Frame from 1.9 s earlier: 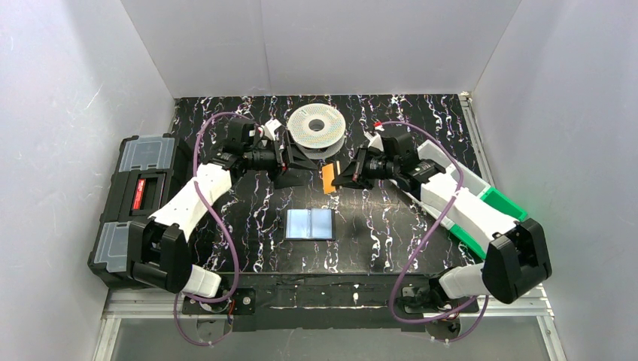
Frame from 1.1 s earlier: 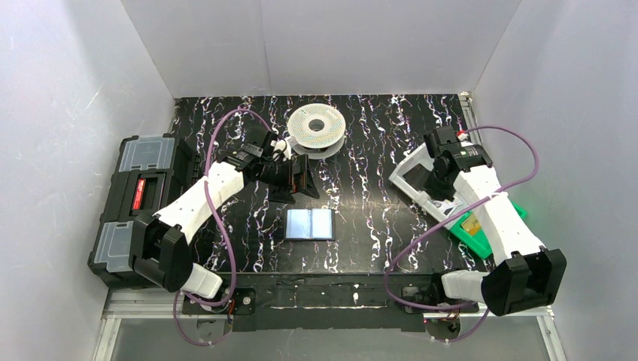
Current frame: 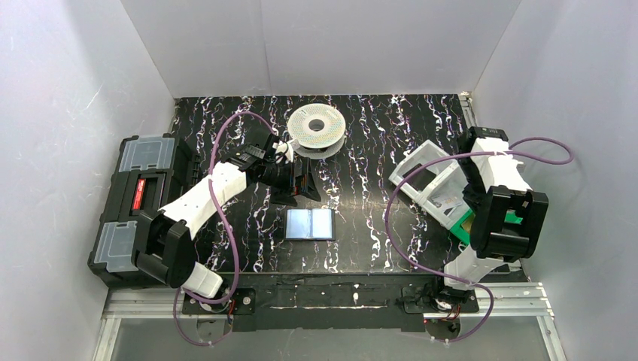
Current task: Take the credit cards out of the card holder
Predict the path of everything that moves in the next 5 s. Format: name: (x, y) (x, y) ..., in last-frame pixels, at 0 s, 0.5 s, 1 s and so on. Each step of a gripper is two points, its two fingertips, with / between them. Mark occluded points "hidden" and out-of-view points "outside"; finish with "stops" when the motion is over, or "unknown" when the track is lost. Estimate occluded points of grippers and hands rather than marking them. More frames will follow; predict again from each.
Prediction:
robot's left gripper: (299, 204)/(321, 200) (298, 207)/(320, 204) (303, 222)/(324, 226) (308, 221)/(325, 228) (310, 225)/(327, 231) (315, 227)/(322, 229) (315, 227)/(316, 227) stops
robot's right gripper: (481, 217)/(489, 221) (451, 197)/(472, 209) (396, 173)/(421, 188) (386, 177)/(410, 191) (382, 177)/(406, 192) (379, 183)/(402, 197) (364, 195)/(386, 209) (335, 211)/(351, 221) (323, 212)/(338, 224) (325, 216)/(332, 223) (327, 219)/(327, 219)

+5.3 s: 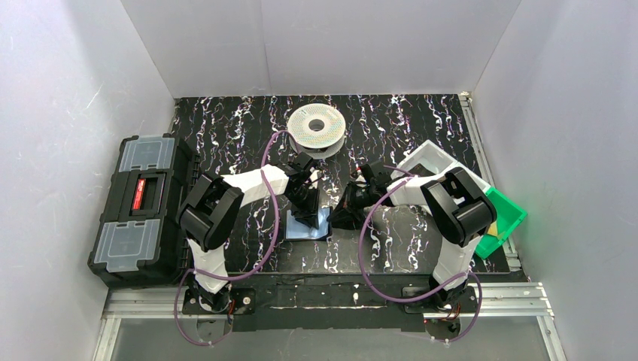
black folding card holder: (309, 224) (311, 224) (317, 226) (321, 226) stops
robot's left gripper: (315, 227)/(318, 227) (302, 225)/(317, 226) (293, 221)/(301, 222) (296, 225)/(297, 225) (303, 226)/(303, 226) (312, 226)/(312, 226) (310, 230)/(310, 230) (309, 209)/(311, 209) (298, 209)/(304, 209) (297, 191)/(314, 191) (283, 164)/(313, 163)
robot's right gripper: (328, 220)/(328, 220) (332, 221)/(332, 221) (339, 221)/(339, 221) (344, 222)/(344, 222) (338, 214)/(340, 215) (327, 212)/(333, 215) (321, 212)/(329, 219) (319, 215)/(327, 221) (319, 212)/(327, 218) (317, 187)/(331, 195) (339, 164)/(361, 172)

